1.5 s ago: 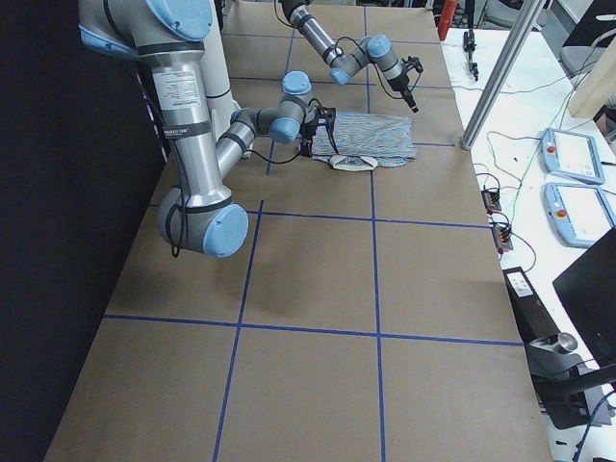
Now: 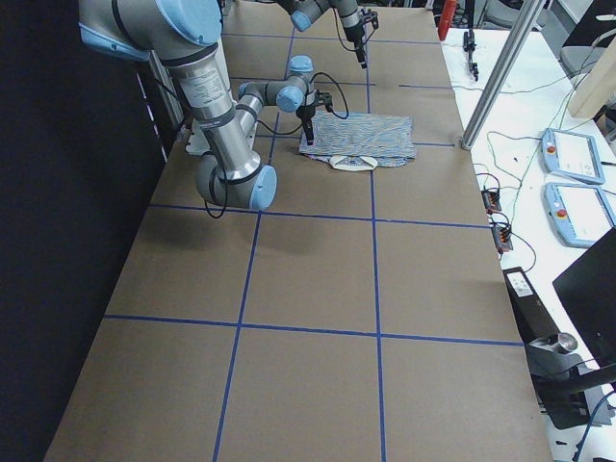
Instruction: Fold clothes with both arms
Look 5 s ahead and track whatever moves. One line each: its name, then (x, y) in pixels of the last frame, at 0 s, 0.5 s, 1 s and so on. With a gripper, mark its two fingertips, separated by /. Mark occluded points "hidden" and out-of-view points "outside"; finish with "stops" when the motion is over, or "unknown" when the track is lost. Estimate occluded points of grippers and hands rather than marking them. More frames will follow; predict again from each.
robot's right gripper: (305, 133)/(309, 145) (301, 140)/(305, 148) (303, 145)/(306, 149) (305, 150)/(305, 150) (305, 150)/(305, 150) (306, 155)/(306, 155) (314, 142)/(319, 152) (315, 142)/(321, 153) (312, 148)/(319, 160) (319, 162)/(326, 173) (327, 166)/(336, 178)

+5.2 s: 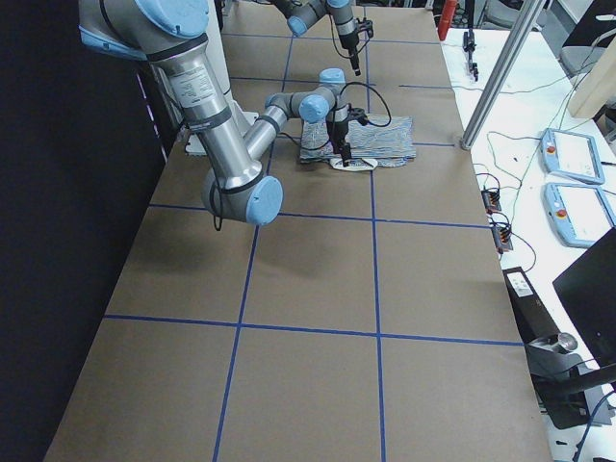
robot's right gripper: (339, 153)/(348, 165) (357, 143)/(366, 153) (355, 149)/(364, 159) (356, 152)/(365, 162) (367, 180)/(379, 191) (380, 165)/(391, 176) (392, 141)/(403, 151) (390, 145)/(401, 154) (394, 154)/(405, 162) (415, 167)/(427, 176) (403, 162)/(411, 176)

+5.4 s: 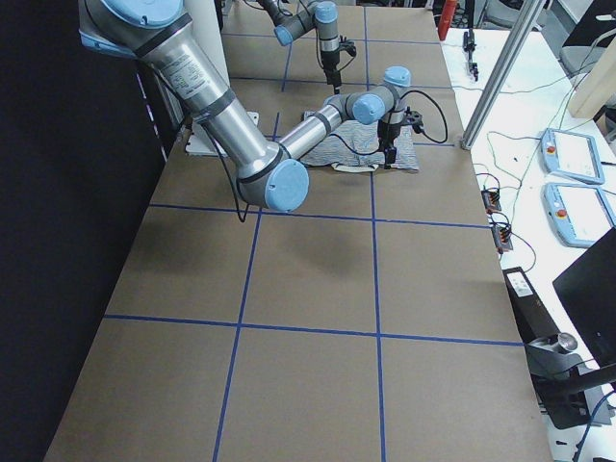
robot's left gripper: (331, 86)/(337, 95) (310, 102)/(319, 112) (306, 109)/(315, 119) (307, 112)/(314, 119) (310, 116)/(310, 116) (310, 114)/(310, 114) stops
robot's right gripper: (381, 153)/(386, 169) (360, 145)/(362, 162) (358, 144)/(359, 161) (357, 144)/(359, 161) (356, 143)/(356, 160) (334, 136)/(327, 151) (314, 137)/(301, 149) (313, 146)/(298, 156) (316, 145)/(300, 155) (316, 148)/(300, 157) (312, 152)/(303, 157)

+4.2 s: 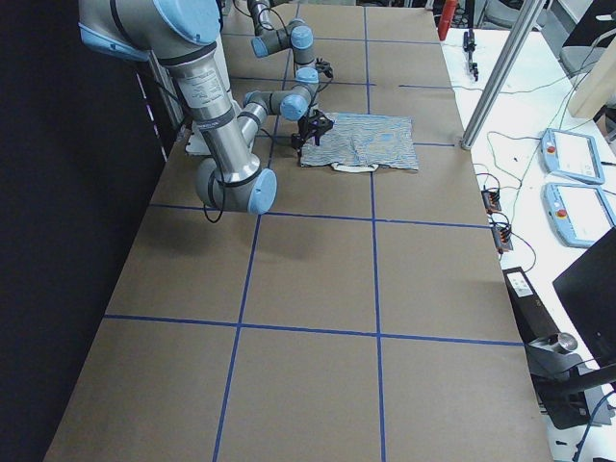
blue striped shirt: (359, 142) (360, 142) (360, 142) (361, 142) (349, 139) (340, 138) (346, 138) (352, 138) (358, 138) stops
robot's left gripper: (312, 111)/(312, 111) (312, 111)/(312, 111) (312, 111)/(312, 111) (312, 111)/(312, 111) (306, 107)/(306, 107) (285, 101)/(285, 101) (310, 94)/(310, 94) (336, 98)/(336, 98) (370, 101)/(373, 103) (382, 89)/(390, 97) (383, 72)/(389, 81)
robot's right gripper: (316, 146)/(300, 155) (315, 149)/(300, 158) (310, 154)/(305, 157) (309, 151)/(308, 152) (306, 145)/(305, 146) (286, 136)/(285, 136) (312, 134)/(312, 134) (349, 137)/(348, 138) (385, 141)/(382, 145) (404, 131)/(396, 146) (384, 127)/(382, 142)

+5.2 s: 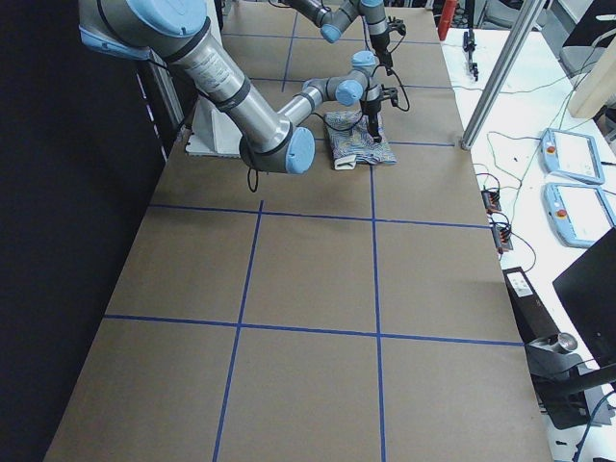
robot's left gripper: (383, 68)/(390, 76) (384, 65)/(390, 74) (384, 64)/(390, 73) (395, 46)/(400, 55) (394, 4)/(393, 14) outside outside outside outside stops
robot's right gripper: (375, 130)/(377, 143) (378, 145)/(385, 154) (403, 161)/(413, 169) (422, 161)/(433, 174) (419, 201)/(430, 223) (372, 254)/(385, 283) (353, 280)/(363, 312) (344, 290)/(352, 324) (337, 293)/(343, 327) stops

